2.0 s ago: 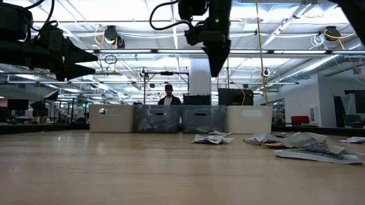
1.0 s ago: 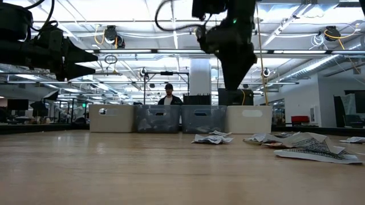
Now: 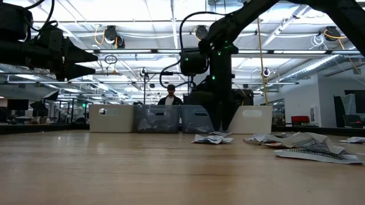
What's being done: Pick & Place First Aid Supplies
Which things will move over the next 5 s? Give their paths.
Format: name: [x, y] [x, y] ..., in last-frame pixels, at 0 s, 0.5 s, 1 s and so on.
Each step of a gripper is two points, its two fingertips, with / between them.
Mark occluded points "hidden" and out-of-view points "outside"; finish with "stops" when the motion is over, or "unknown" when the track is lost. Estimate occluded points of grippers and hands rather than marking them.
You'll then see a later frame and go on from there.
small white packet: [220, 134] [222, 127] [225, 120] [238, 77] [224, 73] [205, 85] [202, 116] [202, 121] [202, 127] stops
robot's right gripper: [218, 129]/[224, 127] [222, 133]/[228, 131] [233, 124]/[233, 124] [248, 83]/[248, 83] [231, 78]/[231, 78] [210, 88]/[210, 88] [207, 111]/[207, 111] [207, 110]/[208, 108] [203, 83]/[202, 84] [198, 78]/[196, 79] [252, 72]/[237, 76]

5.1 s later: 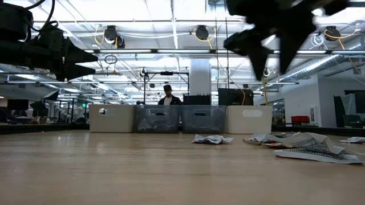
flat orange-tinted packet: [282, 144] [282, 144] [287, 144] [301, 143] [299, 104] [297, 57] [251, 76] [218, 89] [208, 102] [203, 119] [201, 124]
robot's right gripper: [273, 72]/[254, 77] [317, 88]/[285, 91] [312, 147]/[284, 144] [303, 151]/[297, 150] [296, 103]/[296, 103] [295, 54]/[295, 54] [242, 74]/[242, 74] [210, 83]/[210, 83] [202, 101]/[202, 101] [201, 115]/[201, 115] [189, 104]/[193, 104]

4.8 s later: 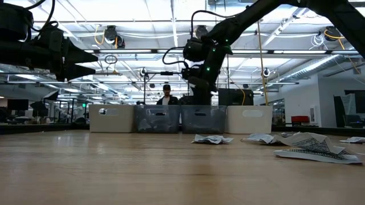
flat packet with black text: [318, 156] [318, 156] [318, 156] [318, 156] [318, 156] [318, 156] [322, 157] [325, 158] [332, 158] [338, 158] [339, 158]
bent printed packet: [313, 143] [313, 143] [313, 143] [313, 143] [313, 143] [315, 143] [326, 145] [322, 145] [313, 146] [296, 147] [293, 147]
robot's right gripper: [195, 109]/[197, 108] [187, 103]/[194, 105] [182, 83]/[189, 88] [183, 62]/[187, 73] [238, 38]/[237, 58] [281, 91]/[271, 102] [289, 139]/[269, 140] [322, 161]/[285, 153] [294, 154]/[292, 154] [276, 108]/[276, 108] outside/[343, 114]

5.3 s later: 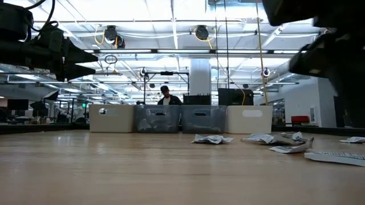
flat packet with black text: [339, 158] [339, 158] [340, 156] [325, 83] [270, 71] [228, 91] [210, 98] [202, 117] [202, 121] [202, 126] [202, 126]
robot's right gripper: outside/[360, 118] outside/[340, 145] [352, 161]/[346, 159] [314, 81]/[314, 81] [269, 68]/[269, 68] [227, 88]/[227, 88] [205, 87]/[205, 87] [203, 114]/[203, 114] [205, 119]/[205, 118] [203, 109]/[205, 107] [194, 94]/[196, 92]

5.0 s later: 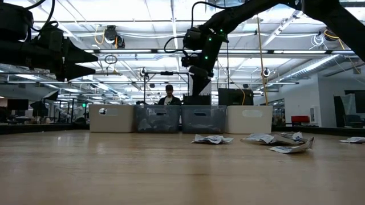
small printed sachet: [286, 136] [286, 136] [286, 136] [286, 136] [286, 136] [287, 135] [297, 133] [289, 111] [274, 84] [247, 90] hidden
robot's right gripper: [194, 94]/[196, 92] [194, 92]/[197, 91] [211, 89]/[216, 89] [257, 89]/[266, 89] [287, 113]/[295, 113] [289, 136]/[295, 133] [294, 134]/[294, 134] [290, 105]/[290, 105] [279, 74]/[279, 74] [246, 87]/[246, 87] [239, 105]/[239, 105]

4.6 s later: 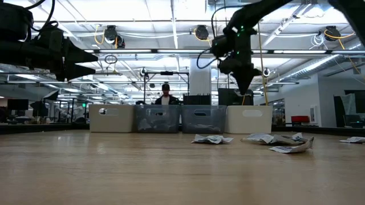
crumpled white packet: [354, 140] [354, 140] [354, 140] [354, 140] [354, 140] [354, 140] [354, 139] [352, 136] [346, 134] [340, 135] [334, 136]
robot's right gripper: [244, 90]/[244, 90] [237, 109]/[237, 109] [235, 112]/[240, 110] [240, 93]/[247, 93] [266, 89]/[277, 90] [338, 95]/[352, 95] [360, 124]/outside [358, 135]/outside [345, 129]/[350, 128] [334, 125]/[346, 125] [325, 133]/[333, 133]

